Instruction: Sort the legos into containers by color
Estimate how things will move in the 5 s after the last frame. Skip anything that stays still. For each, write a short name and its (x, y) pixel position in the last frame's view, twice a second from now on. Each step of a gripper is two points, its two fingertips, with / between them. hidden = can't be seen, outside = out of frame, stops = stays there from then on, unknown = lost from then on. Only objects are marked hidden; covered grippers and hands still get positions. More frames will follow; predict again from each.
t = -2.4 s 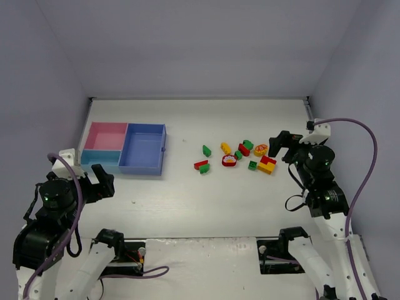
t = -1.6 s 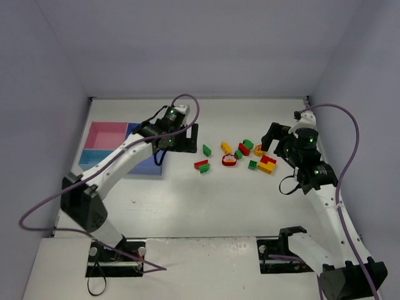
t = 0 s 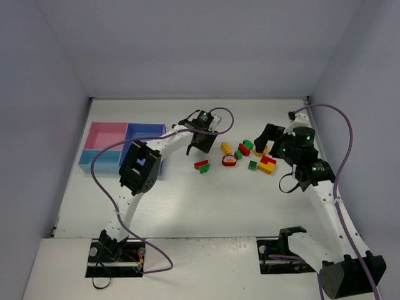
yellow curved lego: (226, 148) (226, 148) (226, 148) (226, 148) (226, 148) (226, 148) (224, 149) (222, 150) hidden (104, 159) (110, 163)
robot's left gripper: (199, 147)/(207, 151) (127, 109)/(138, 108) (105, 133)/(117, 130) (111, 135)/(130, 129) (192, 137)/(213, 135) (203, 148)/(222, 143) (216, 152)/(230, 149) (209, 147)/(214, 146) (114, 141)/(119, 138) (100, 162)/(103, 158) (98, 163)/(108, 150)
robot's right gripper: (255, 141)/(277, 145) (253, 142)/(275, 145) (253, 142)/(275, 145) (254, 144)/(276, 147) (254, 144)/(276, 148) (254, 149)/(276, 154) (254, 151)/(275, 156) (253, 152)/(275, 155) (250, 154)/(271, 157) stops

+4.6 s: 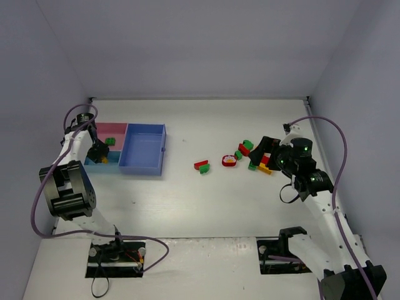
red oval lego with flower print: (229, 161) (229, 161) (229, 161) (229, 161) (229, 161) (219, 154) (176, 143) (142, 146) hidden hidden (142, 151)
robot's left gripper: (100, 161)/(105, 157) (97, 159)/(108, 146) (177, 142)/(193, 146) (220, 152)/(229, 166) (223, 156)/(230, 167) (216, 155)/(221, 161) (156, 125)/(165, 126) (135, 141)/(152, 140) (168, 134)/(186, 136) (223, 148)/(237, 158) (229, 150)/(242, 160)
robot's right gripper: (249, 154)/(270, 157) (250, 154)/(271, 157) (250, 155)/(271, 157) (252, 157)/(274, 158) (253, 160)/(275, 162) stops

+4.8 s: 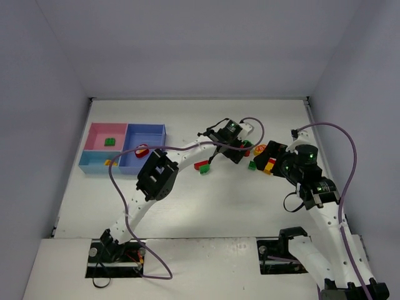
green square lego: (252, 166) (252, 166) (252, 166) (252, 166) (252, 166) hidden (252, 166) hidden (212, 157) (203, 165) (201, 166)
robot's left gripper: (227, 150)/(240, 160) (233, 151)/(240, 156) (213, 143)/(219, 147) (113, 125)/(120, 123) (105, 139)/(120, 134) (129, 123)/(147, 120) (137, 147)/(156, 146) (139, 151)/(157, 149) (164, 149)/(181, 150) (189, 154)/(202, 156) (195, 160)/(206, 162)
robot's right gripper: (255, 158)/(276, 163) (254, 159)/(275, 164) (253, 159)/(275, 164) (252, 160)/(274, 165) (253, 162)/(274, 166) (245, 165)/(260, 169) (243, 163)/(257, 169) (246, 163)/(252, 165) (212, 160)/(219, 157) (201, 170)/(206, 164) (201, 170)/(206, 164)

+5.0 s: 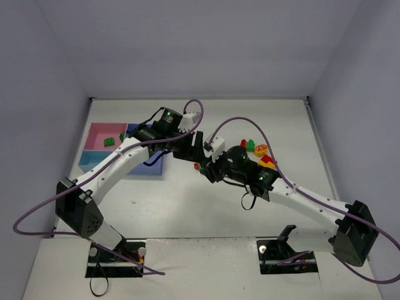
green square lego: (201, 166) hidden (165, 146) (108, 131) hidden hidden hidden hidden hidden hidden (120, 144)
yellow oval lego with orange print: (261, 150) (261, 150) (261, 150) (261, 150) (261, 150) (261, 150) (261, 150) (253, 146) (234, 142) (213, 156) (209, 162)
robot's left gripper: (194, 159)/(206, 162) (202, 164)/(205, 164) (162, 144)/(166, 144) (105, 132)/(111, 129) (103, 135)/(119, 128) (142, 142)/(160, 139) (148, 162)/(166, 161) (153, 164)/(171, 164) (170, 149)/(187, 150) (190, 149)/(204, 150) (199, 159)/(214, 159)
robot's right gripper: (201, 170)/(206, 164) (202, 170)/(207, 165) (202, 170)/(215, 159) (222, 159)/(239, 154) (245, 143)/(263, 145) (260, 145)/(276, 152) (257, 145)/(270, 152) (258, 150)/(268, 154) (228, 142)/(237, 137) (209, 162)/(216, 153) (206, 166)/(213, 156)

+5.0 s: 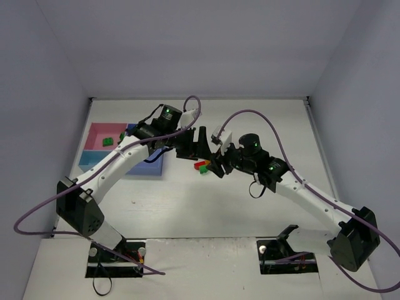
yellow oval lego with orange print: (209, 162) (206, 161) (197, 162) (134, 148) (104, 151) (97, 159) hidden hidden hidden hidden hidden
robot's left gripper: (199, 159)/(213, 159) (205, 160)/(217, 160) (207, 161)/(212, 161) (129, 142)/(136, 139) (97, 151)/(103, 147) (94, 155)/(107, 147) (107, 146)/(125, 137) (133, 164)/(151, 159) (136, 169)/(153, 165) (145, 171)/(162, 167) (150, 168)/(167, 164)
robot's right gripper: (207, 166)/(213, 156) (206, 165)/(212, 156) (204, 167)/(213, 154) (211, 157)/(227, 147) (224, 159)/(242, 153) (226, 160)/(243, 155) (211, 169)/(228, 166) (195, 169)/(212, 165) (196, 166)/(209, 164) (198, 170)/(213, 167) (200, 173)/(217, 169)

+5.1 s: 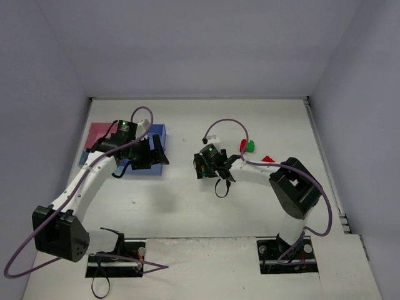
red curved lego: (203, 168) hidden hidden (200, 172) (196, 170) (195, 170) (195, 171) (186, 161) (151, 142) (148, 147) (152, 157)
robot's left gripper: (151, 167)/(168, 162) (153, 164)/(170, 160) (155, 162)/(171, 159) (171, 162)/(187, 161) (184, 163)/(197, 162) (190, 171)/(199, 169) (194, 170)/(198, 170) (184, 161)/(188, 160) (149, 142)/(155, 141) (135, 146)/(152, 143) (170, 149)/(186, 147)
robot's right gripper: (200, 173)/(216, 170) (200, 174)/(214, 171) (202, 172)/(211, 170) (199, 172)/(207, 165) (195, 176)/(200, 166) (195, 176)/(200, 167) (195, 177)/(201, 167) (196, 178)/(202, 169) (197, 179)/(203, 169) (195, 175)/(201, 166) (192, 170)/(198, 160)

